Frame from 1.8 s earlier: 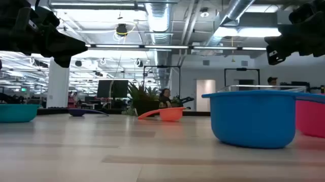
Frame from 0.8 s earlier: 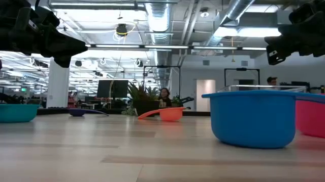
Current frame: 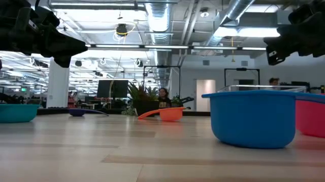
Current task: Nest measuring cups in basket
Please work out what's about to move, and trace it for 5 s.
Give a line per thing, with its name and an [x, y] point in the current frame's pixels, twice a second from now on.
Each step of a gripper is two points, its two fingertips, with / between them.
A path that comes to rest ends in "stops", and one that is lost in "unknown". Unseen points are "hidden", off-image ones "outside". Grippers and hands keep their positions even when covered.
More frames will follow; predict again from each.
robot's left gripper: [87, 49]/[85, 46] [87, 49]/[85, 46] [88, 49]/[86, 47] [88, 50]/[87, 46] [88, 42]/[89, 39] [84, 24]/[84, 20] outside outside [129, 12]/[129, 8] [131, 19]/[131, 18] [168, 28]/[168, 24]
robot's right gripper: [279, 32]/[265, 41] [274, 30]/[262, 42] [268, 30]/[258, 42] [255, 34]/[250, 47] [250, 34]/[248, 45] [254, 18]/[251, 30] outside outside outside/[294, 22] [308, 57]/[298, 65] [309, 89]/[295, 89]

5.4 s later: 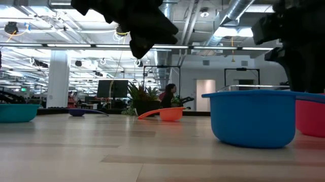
pink measuring cup: [317, 115] [313, 106] [256, 28] [243, 28] [244, 52] [245, 76] [257, 83] hidden hidden hidden hidden
robot's left gripper: [176, 42]/[176, 35] [173, 43]/[174, 36] [172, 49]/[173, 43] [172, 52]/[173, 46] [170, 54]/[172, 49] [168, 58]/[170, 52] [163, 64]/[165, 59] stops
robot's right gripper: [316, 99]/[299, 99] [316, 127]/[311, 125] [237, 26]/[237, 26] [244, 25]/[244, 24] [244, 65]/[244, 65] [250, 79]/[250, 79] [256, 86]/[257, 86] [253, 104]/[253, 104] [254, 107]/[255, 107] [252, 102]/[254, 102] [253, 103]/[254, 103]

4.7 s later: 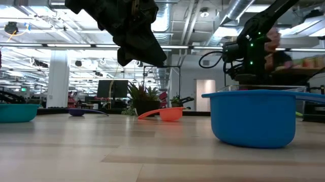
blue measuring cup: [257, 118] [257, 118] [257, 118] [257, 118] [257, 118] [257, 118] [257, 118] [257, 118] [255, 117] [247, 116] [247, 116]
robot's left gripper: [162, 65]/[165, 61] [162, 65]/[165, 61] [162, 65]/[164, 61] [162, 65]/[164, 61] [163, 66]/[165, 62] [160, 33]/[161, 29] [147, 44]/[149, 40] [101, 33]/[101, 29] [86, 28]/[85, 24] [85, 33]/[84, 30] [85, 34]/[84, 31]
robot's right gripper: [253, 103]/[254, 103] [252, 103]/[255, 103] [259, 103]/[263, 102] [255, 85]/[259, 85] [239, 53]/[244, 58] [223, 19]/[225, 28] [210, 11]/[210, 23] [245, 49]/[247, 60] [244, 97]/[247, 103] [238, 91]/[243, 98] [223, 81]/[226, 85]

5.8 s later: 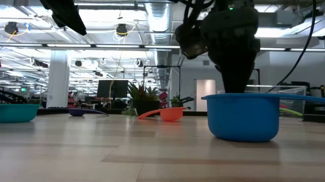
blue measuring cup: [247, 116] [234, 114] [221, 113] [202, 77] [215, 52] [231, 55] [254, 76] [250, 86] [251, 86] [251, 88] [252, 90]
robot's left gripper: [85, 34]/[84, 31] [85, 34]/[84, 31] [86, 34]/[86, 31] [87, 34]/[87, 32] [89, 34]/[89, 32] [91, 34]/[91, 32] [92, 34]/[93, 32] stops
robot's right gripper: [237, 107]/[238, 108] [229, 116]/[231, 118] [222, 119]/[222, 119] [191, 78]/[191, 78] [208, 50]/[208, 50] [235, 51]/[235, 51] [255, 76]/[255, 76] [246, 82]/[246, 82] [245, 84]/[245, 84] [245, 88]/[244, 87] [247, 88]/[246, 88]

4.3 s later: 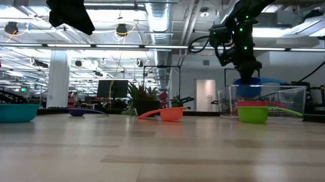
blue measuring cup: [251, 87] [252, 89] [253, 91] [253, 97] [252, 105] [252, 108] stops
yellow measuring cup: hidden hidden hidden hidden hidden hidden hidden hidden hidden [92, 112] [179, 113]
robot's left gripper: [92, 34]/[94, 31] [92, 34]/[94, 31] [92, 34]/[94, 31] [92, 34]/[94, 31] [92, 34]/[94, 31] [92, 34]/[94, 31] [72, 33]/[72, 28] outside outside outside outside
robot's right gripper: [244, 86]/[244, 86] [247, 88]/[246, 88] [247, 88]/[246, 88] [248, 89]/[246, 88] [240, 88]/[241, 87] [220, 70]/[222, 70] [212, 15]/[213, 21] [201, 16]/[203, 21] [191, 11]/[194, 18] outside outside

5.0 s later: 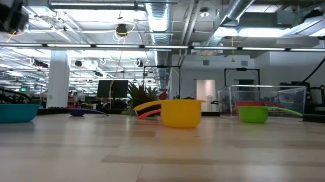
teal measuring cup: [16, 113] [16, 113] [42, 112] [100, 114] [144, 116] stops
small purple measuring cup: [81, 112] [81, 112] [81, 112] [81, 112] [81, 112] [81, 112] [105, 113] [126, 115] [130, 116] stops
robot's left gripper: outside outside outside [15, 92]/[15, 92] [67, 90]/[67, 90] [75, 100]/[75, 100] [85, 117]/[85, 117] [94, 86]/[94, 86] [69, 75]/[69, 75] [68, 72]/[68, 72] [63, 56]/[63, 56]
robot's right gripper: outside outside outside outside outside outside outside outside [252, 41]/[255, 41] [208, 63]/[208, 65] [196, 89]/[191, 89]

